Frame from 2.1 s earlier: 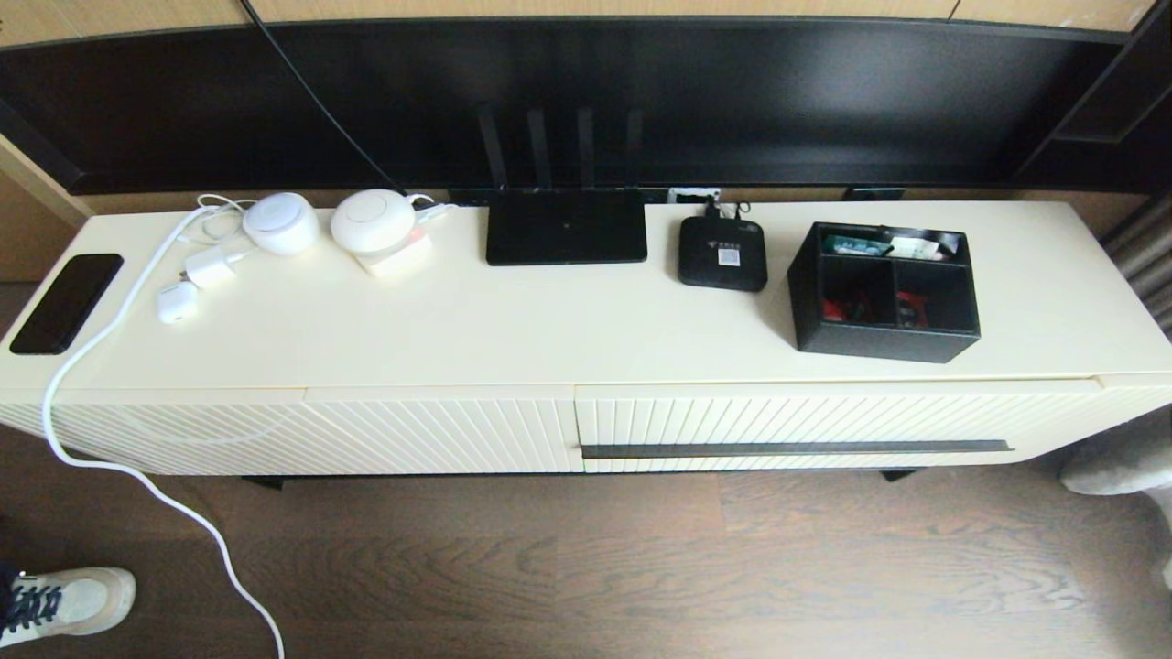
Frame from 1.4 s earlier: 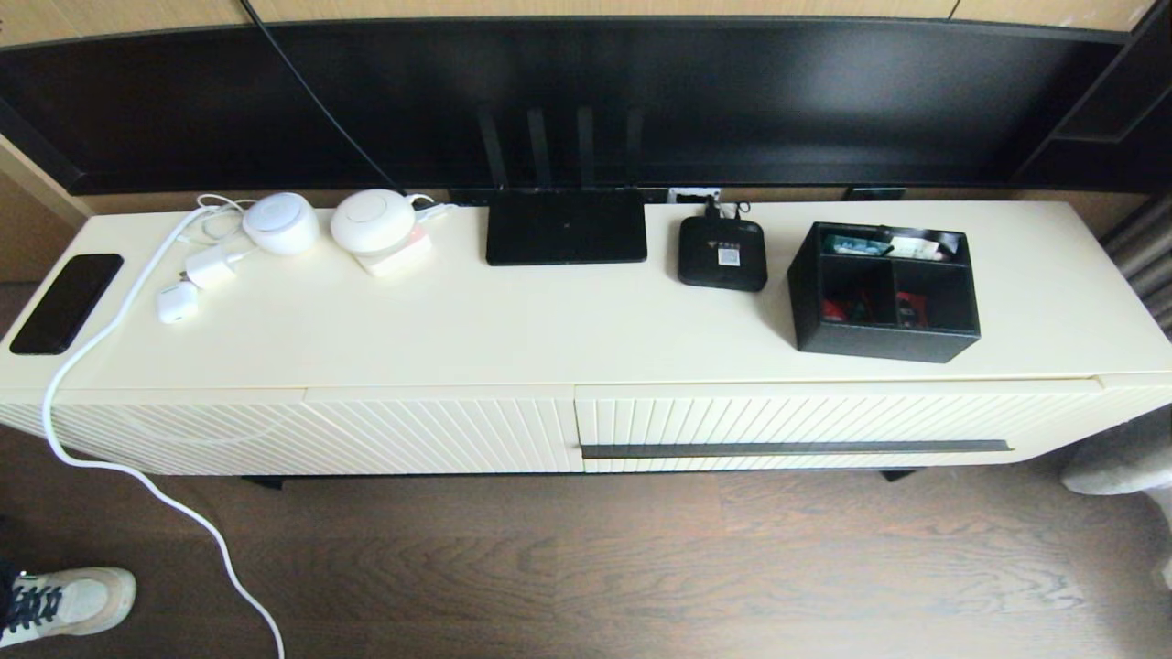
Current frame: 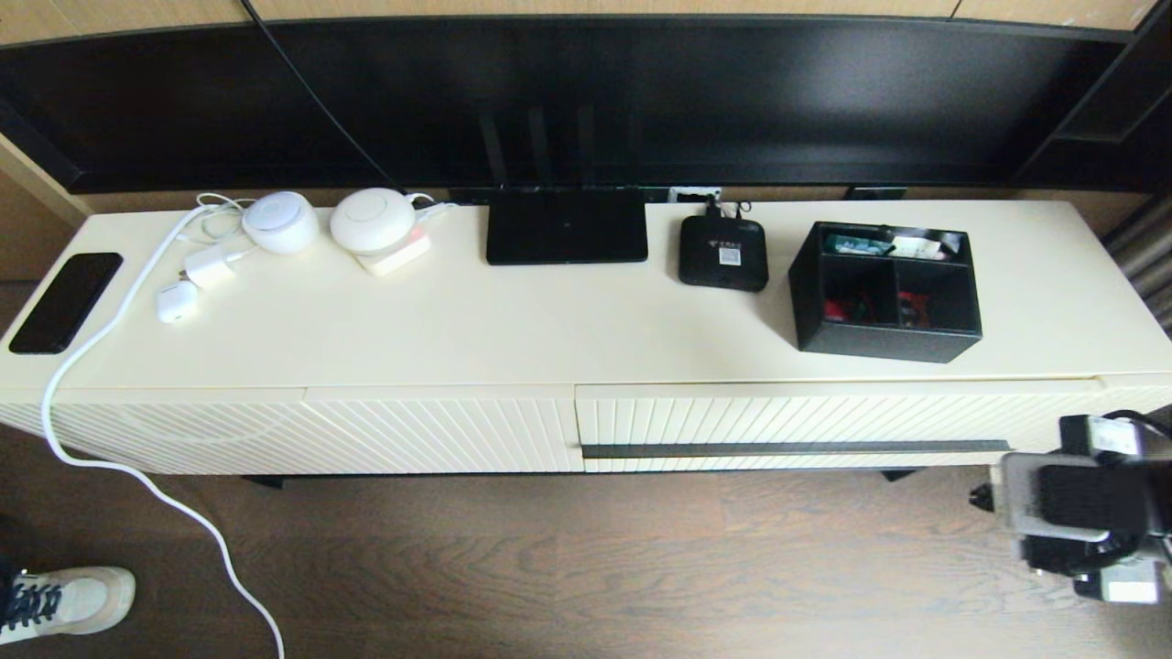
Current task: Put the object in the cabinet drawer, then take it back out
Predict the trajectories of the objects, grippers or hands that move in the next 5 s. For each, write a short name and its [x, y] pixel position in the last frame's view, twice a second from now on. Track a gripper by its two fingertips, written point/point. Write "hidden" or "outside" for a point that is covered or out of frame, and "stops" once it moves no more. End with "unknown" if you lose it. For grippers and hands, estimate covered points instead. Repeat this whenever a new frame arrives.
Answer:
cream drawer with black handle: [820, 392] [820, 392] [820, 392] [820, 392] [820, 392] [820, 392] [820, 392] [820, 392] [821, 394] [829, 414] [833, 427]
robot's right gripper: [976, 498]/[976, 496] [897, 541]/[897, 539] [876, 559]/[875, 557] [854, 551]/[851, 537] [851, 570]/[838, 507] [841, 557]/[829, 481] [821, 534]/[819, 457] [807, 522]/[806, 447] [809, 529]/[808, 454] [825, 573]/[819, 490] [855, 621]/[843, 527]

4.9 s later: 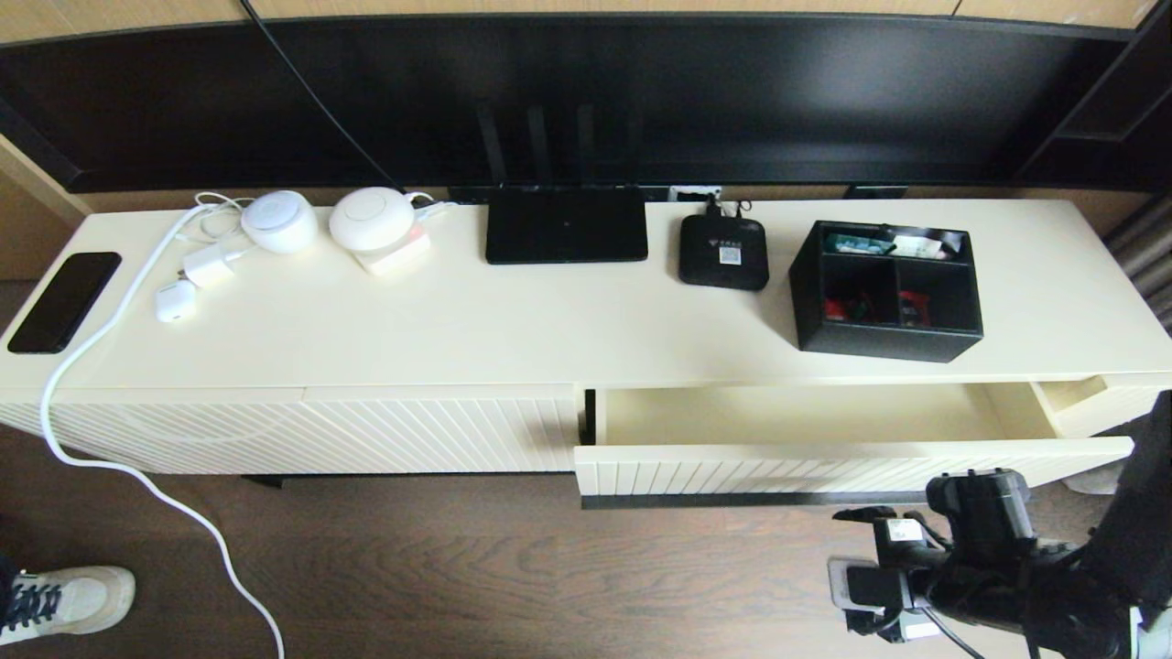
cream drawer with black handle: [833, 427] [833, 427] [833, 427] [833, 427] [833, 427] [833, 427] [833, 427] [833, 427] [835, 434] [839, 450] [843, 465]
robot's right gripper: [849, 618]/[837, 526] [883, 627]/[872, 523] [956, 641]/[950, 585] [1011, 538]/[1011, 536] [951, 484]/[953, 483] [901, 445]/[903, 445] [874, 423]/[876, 422] [864, 417]/[865, 416] [868, 460]/[870, 460] [877, 484]/[878, 484] [893, 521]/[895, 521]

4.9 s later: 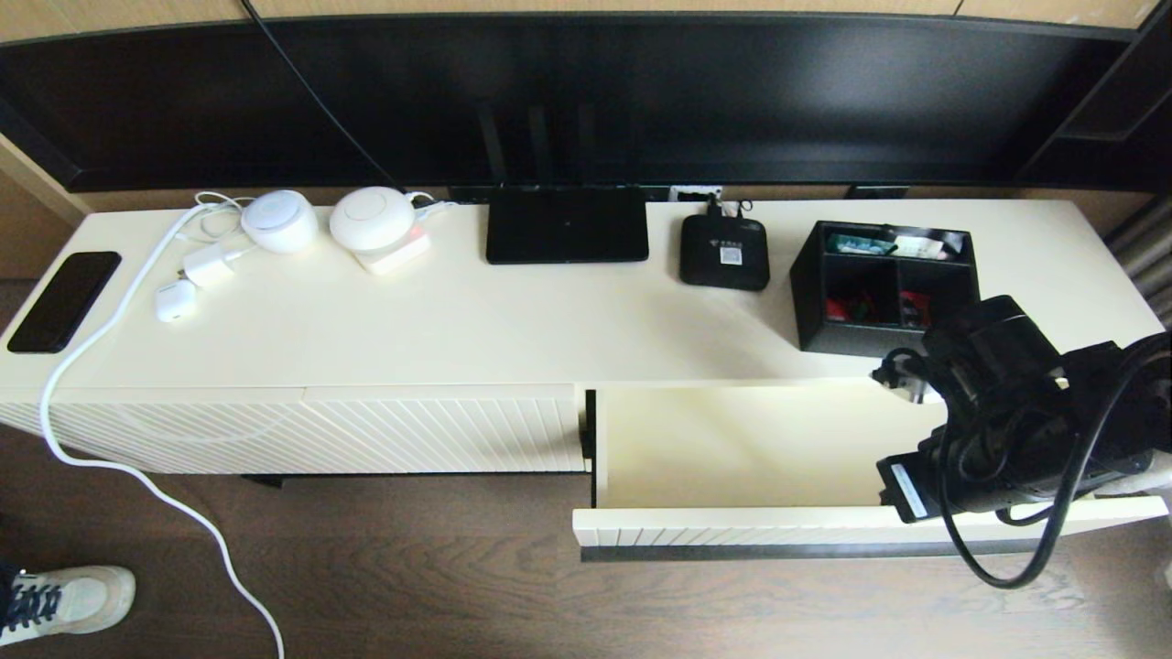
cream drawer with black handle: [842, 463] [846, 479] [848, 487] stops
robot's right gripper: [891, 517]/[893, 517] [903, 553]/[905, 552] [927, 611]/[929, 611] [953, 595]/[955, 594] [1036, 414]/[1038, 413] [993, 347]/[995, 347] [910, 324]/[978, 335] [872, 299]/[959, 306] [844, 291]/[933, 298] [838, 292]/[928, 300] [832, 303]/[921, 311]

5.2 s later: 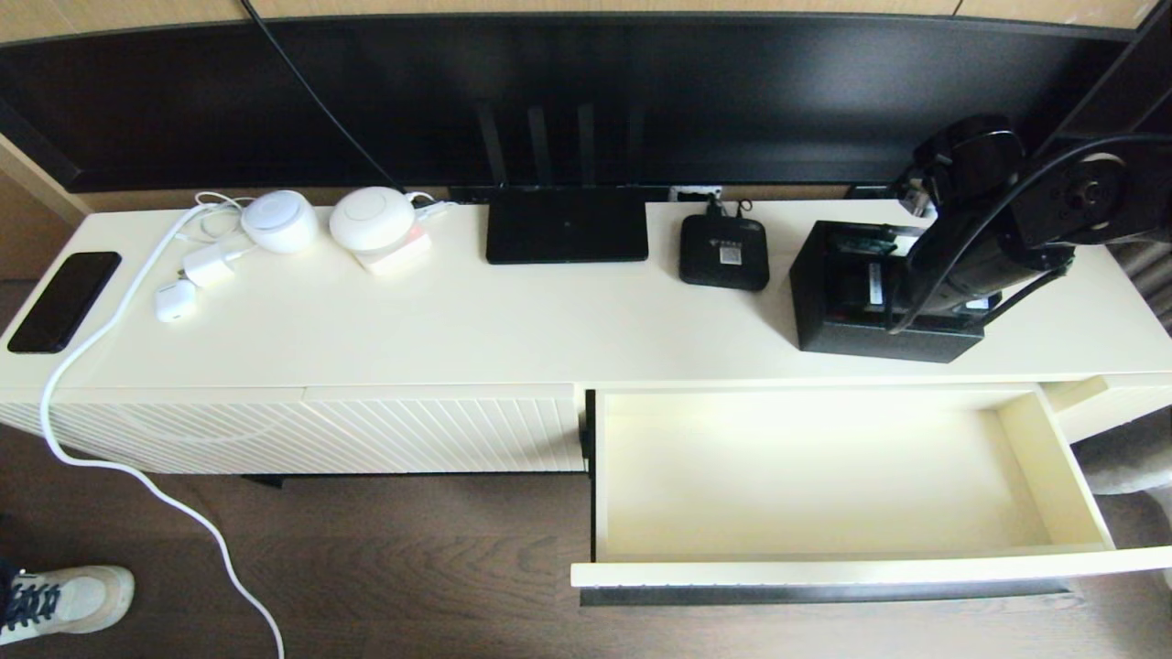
black compartment organizer box: [885, 291] [885, 291] [885, 291] [886, 293] [916, 289] [919, 326] [902, 390] [886, 453] [877, 465] [869, 474] [860, 480]
robot's right gripper: [829, 304]/[918, 312] [826, 306]/[914, 314] [840, 299]/[891, 304] [863, 305]/[868, 305] [883, 299]/[889, 300] [926, 350]/[933, 350] [920, 473]/[927, 473] [862, 463]/[868, 463] [849, 458]/[855, 458] [848, 476]/[853, 476] [839, 482]/[845, 482]

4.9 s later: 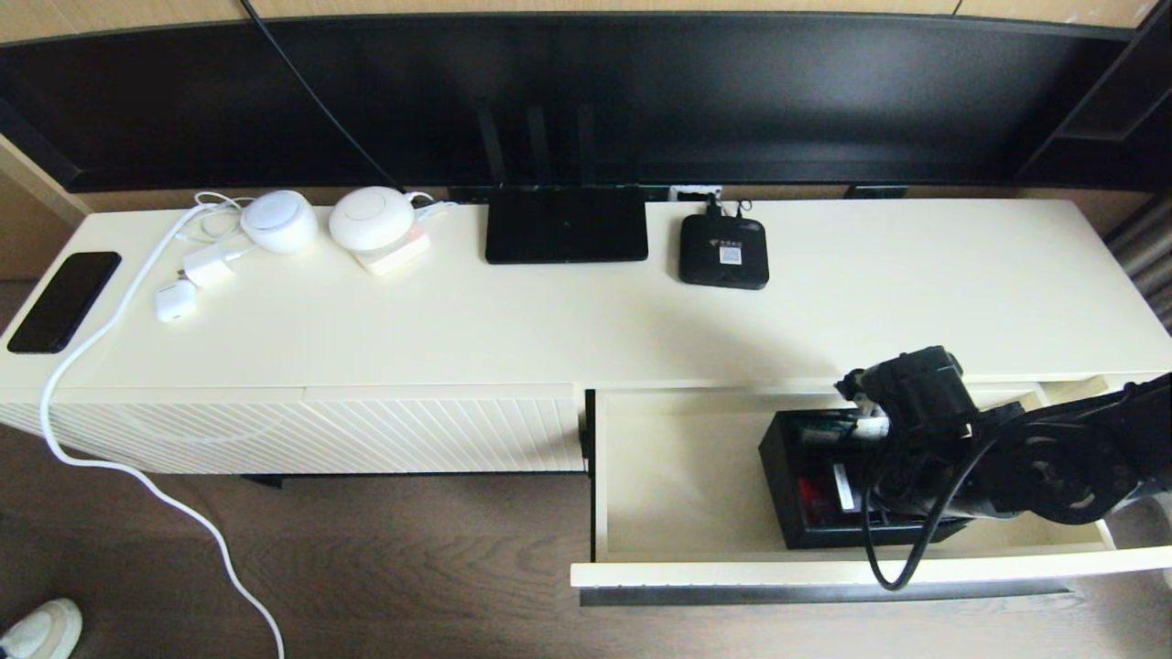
black compartment organizer box: [862, 480] [854, 482] [848, 483] [848, 483] [848, 483] [848, 483] [848, 483] [848, 483] [846, 478] [835, 436] [823, 396]
cream drawer with black handle: [850, 492] [850, 492] [850, 492] [850, 492] [850, 492] [850, 492] [850, 492] [850, 492] [849, 489] [841, 459] [834, 432]
robot's right gripper: [840, 481]/[845, 481] [823, 478]/[860, 476] [837, 451]/[910, 445] [913, 488]/[998, 468] [1049, 657]/[1051, 655] outside outside [884, 643]/[884, 641] [843, 591]/[844, 589] [831, 538]/[832, 537] [809, 481]/[810, 479]

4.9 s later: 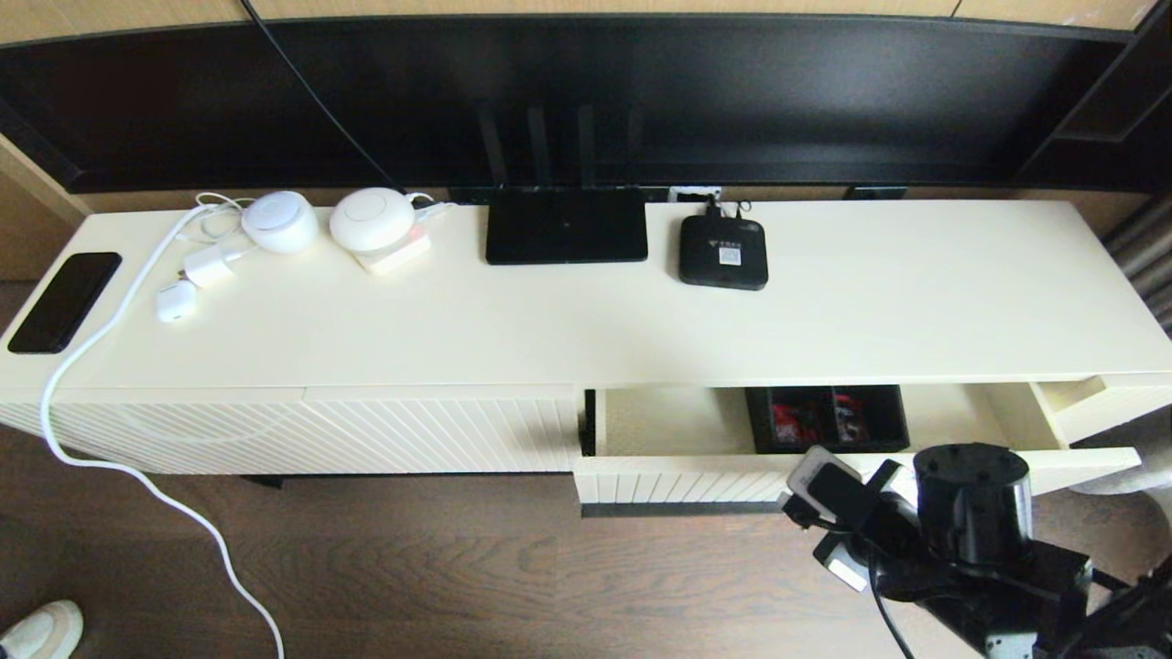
black compartment organizer box: [824, 399] [819, 378] [815, 357] hidden hidden hidden hidden hidden hidden hidden hidden
cream drawer with black handle: [835, 434] [830, 417] [824, 401] [822, 395] stops
robot's right gripper: [812, 485]/[813, 484] [790, 454]/[791, 453] [778, 438]/[779, 437] [772, 429]/[773, 428] [777, 433]/[778, 432] [822, 460]/[823, 458] [934, 530]/[935, 528] outside [1038, 611]/[1039, 609] [937, 564]/[938, 562] [879, 586]/[879, 584]

